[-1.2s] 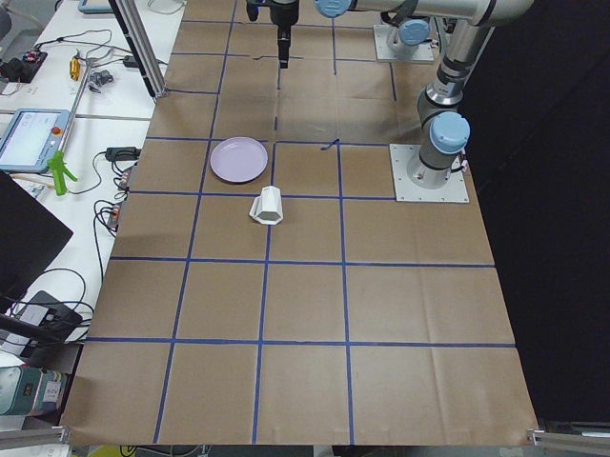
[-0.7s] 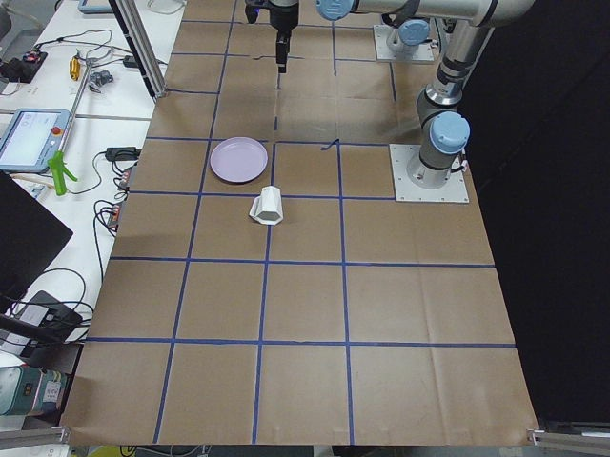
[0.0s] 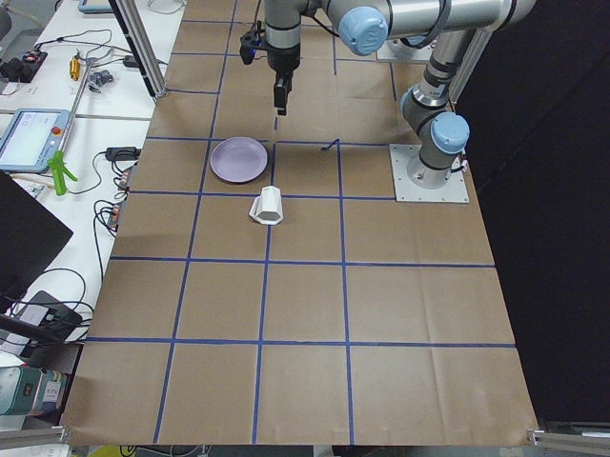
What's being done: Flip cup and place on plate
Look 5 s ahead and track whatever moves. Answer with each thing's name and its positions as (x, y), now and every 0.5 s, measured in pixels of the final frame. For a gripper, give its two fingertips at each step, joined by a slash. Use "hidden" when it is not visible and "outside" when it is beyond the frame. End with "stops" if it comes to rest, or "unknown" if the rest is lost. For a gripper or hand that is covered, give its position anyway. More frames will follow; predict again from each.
robot gripper: (282, 115)/(280, 107) (281, 182)/(280, 172) (279, 231)/(279, 221) (276, 223)/(276, 211) (273, 215)/(274, 202) (271, 210)/(273, 199) (271, 206)/(272, 199) (264, 192)/(265, 187) (253, 170)/(253, 166) (248, 159)/(248, 155) (246, 149)/(245, 146)

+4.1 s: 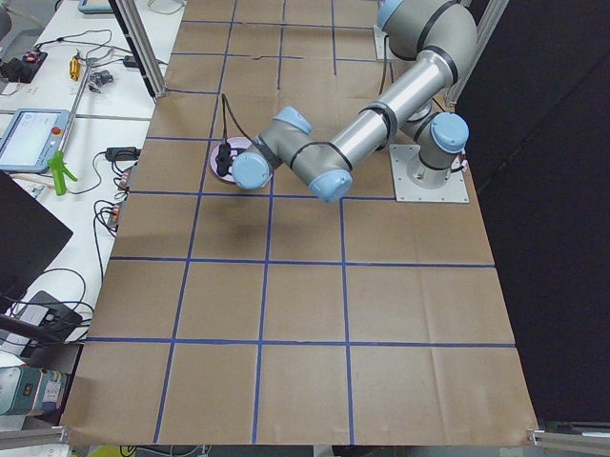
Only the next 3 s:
robot gripper: (251, 167)/(251, 163) (248, 157)/(248, 153) (245, 147)/(245, 144) (243, 139)/(242, 136) (243, 141)/(240, 135) (249, 121)/(245, 113) (258, 92)/(254, 83)

